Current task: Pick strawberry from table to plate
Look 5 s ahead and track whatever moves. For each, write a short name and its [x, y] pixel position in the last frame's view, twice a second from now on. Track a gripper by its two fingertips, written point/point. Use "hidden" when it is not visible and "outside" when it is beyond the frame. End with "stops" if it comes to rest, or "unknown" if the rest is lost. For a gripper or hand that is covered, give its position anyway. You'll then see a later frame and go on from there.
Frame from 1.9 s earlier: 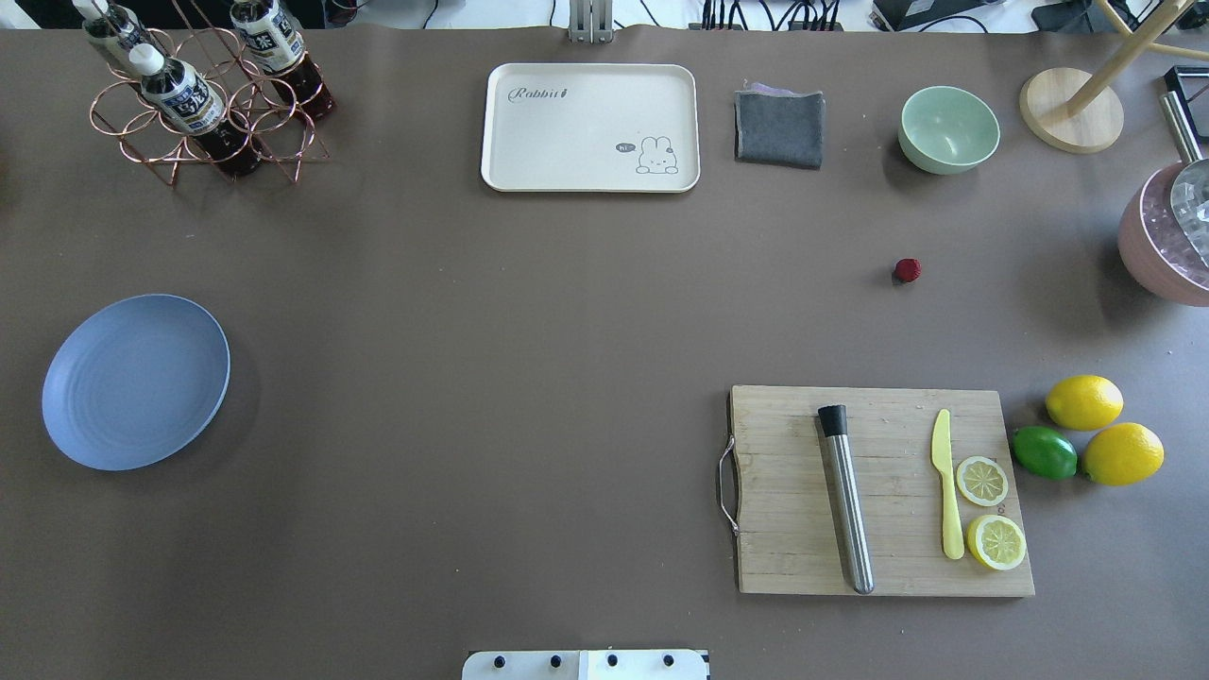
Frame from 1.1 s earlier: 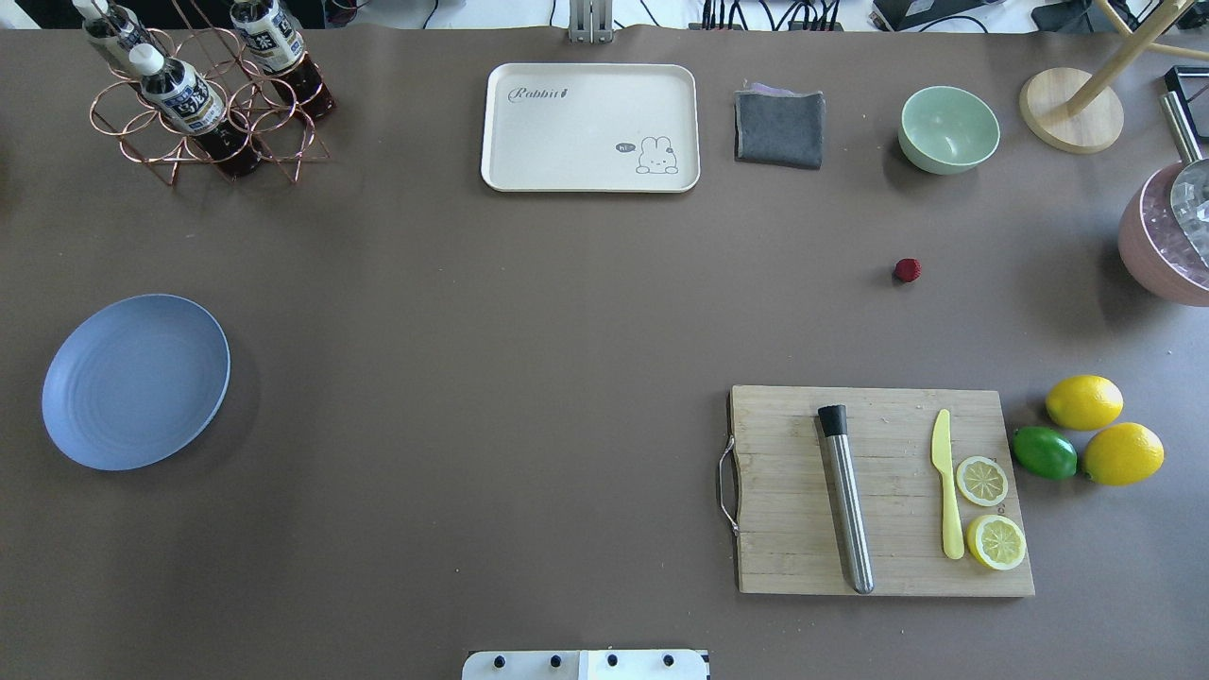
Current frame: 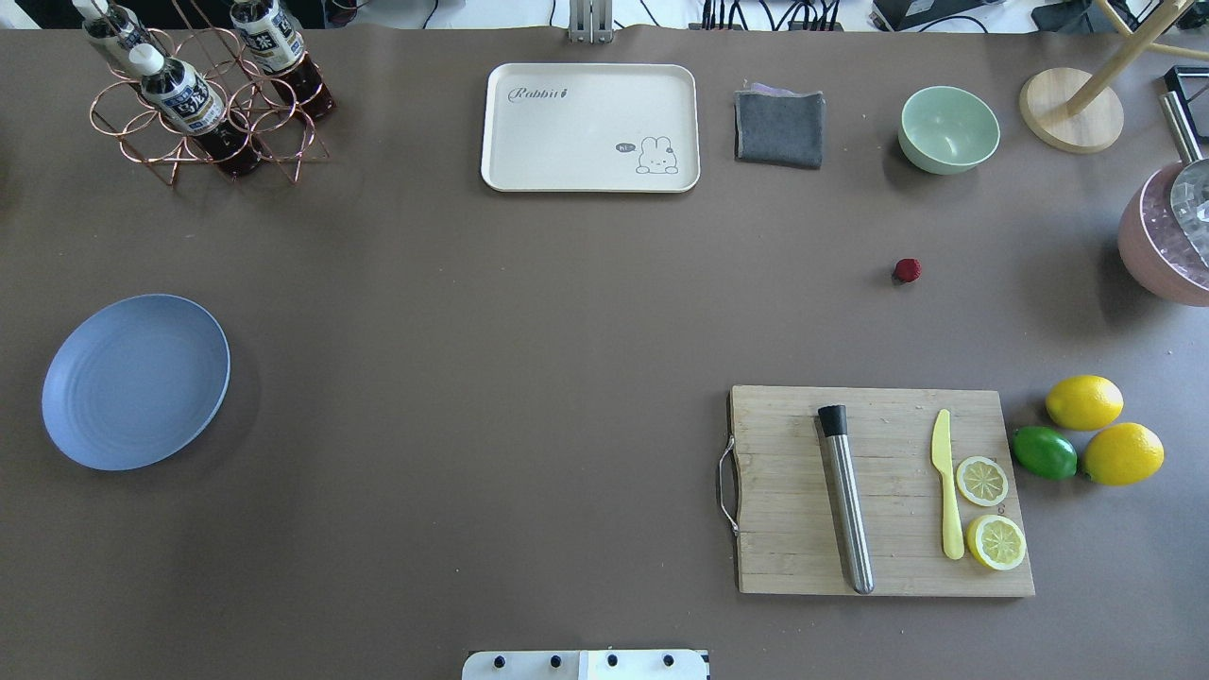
blue plate: [136, 382] [136, 382] [136, 382] [136, 382] [136, 382] [136, 382] [136, 382] [138, 379] [156, 360] [240, 314] [324, 267]
robot's left gripper: outside outside outside outside outside/[5, 340] [7, 370]/[59, 368] [47, 364]/[87, 363] [72, 359]/[100, 359] [92, 358]/[98, 358] [129, 338]/[131, 338] [237, 277]/[238, 277]
robot's right gripper: outside outside outside outside [1166, 277]/outside [1132, 287]/[1198, 287] stops

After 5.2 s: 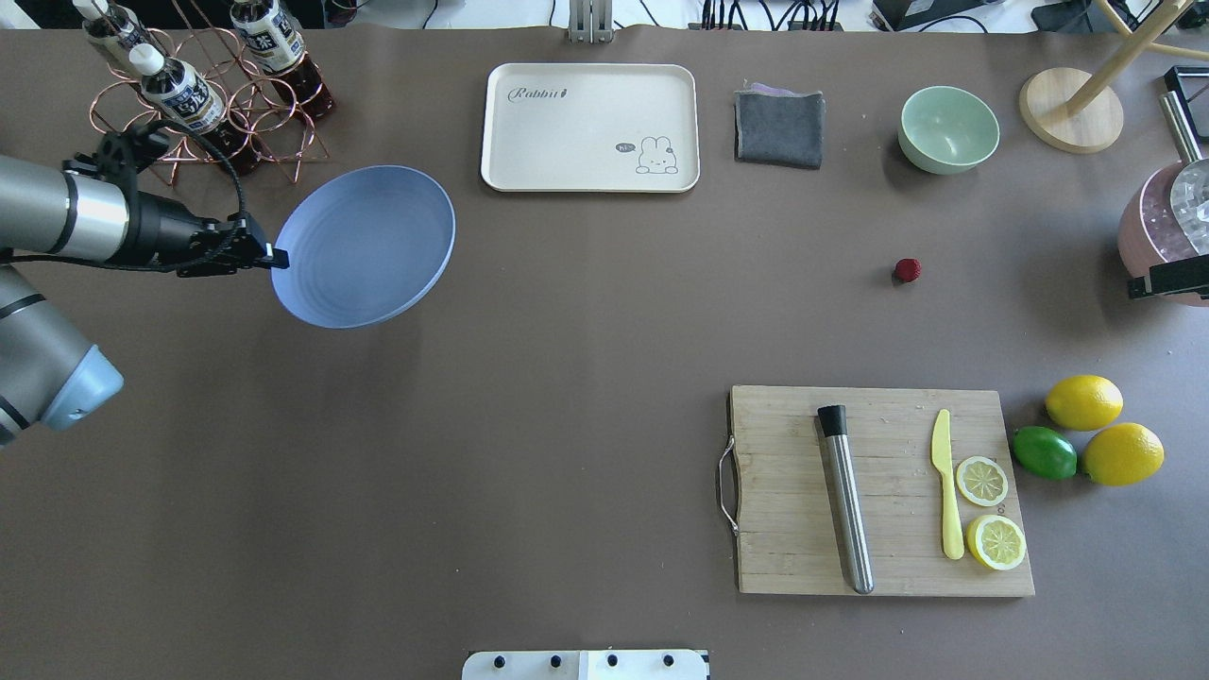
blue plate: [363, 246] [510, 271] [581, 315] [597, 328] stops
red strawberry: [907, 272] [907, 272] [907, 272] [907, 272] [907, 272] [907, 272] [907, 272] [907, 272] [907, 272] [893, 273] [818, 277]
robot's left gripper: [296, 269]/[298, 268] [437, 286]/[439, 285] [496, 322]/[498, 322] [510, 332]/[517, 331] [427, 312]/[478, 300] [230, 288]/[289, 283] [104, 291]/[163, 292] stops
robot's right gripper: [1131, 289]/[1198, 289] [1132, 290]/[1198, 290] [1132, 290]/[1199, 290] [1131, 291]/[1198, 291] [1107, 287]/[1173, 288] [988, 279]/[1056, 281] [892, 277]/[957, 275] [871, 278]/[933, 274] [870, 273]/[925, 270] [882, 266]/[916, 265] [857, 252]/[878, 253]

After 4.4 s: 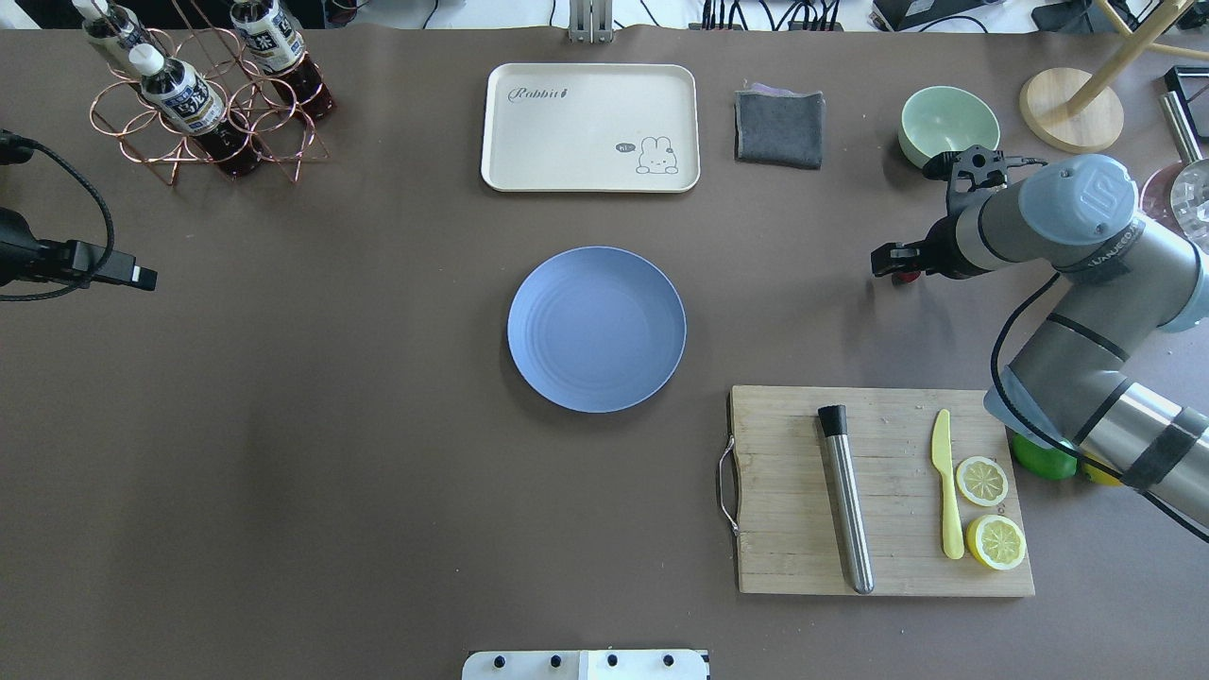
red strawberry: [907, 272] [832, 277] [757, 281] hidden hidden hidden hidden hidden [597, 334] stops
robot's left gripper: [104, 285]/[163, 287] [104, 286]/[163, 288] [98, 290]/[157, 292] [97, 292]/[156, 293] [98, 292]/[157, 293] [98, 291]/[157, 293] [98, 291]/[157, 293] [97, 293]/[156, 294] [24, 263]/[81, 267] outside outside
robot's right gripper: [879, 267]/[921, 265] [868, 257]/[889, 257] [762, 260]/[784, 262] [624, 309]/[647, 311] [600, 320]/[623, 322] [595, 326]/[617, 328] [590, 328]/[613, 331] [566, 311]/[631, 322] [648, 242]/[718, 246] [872, 205]/[943, 193] [1126, 179]/[1199, 155]

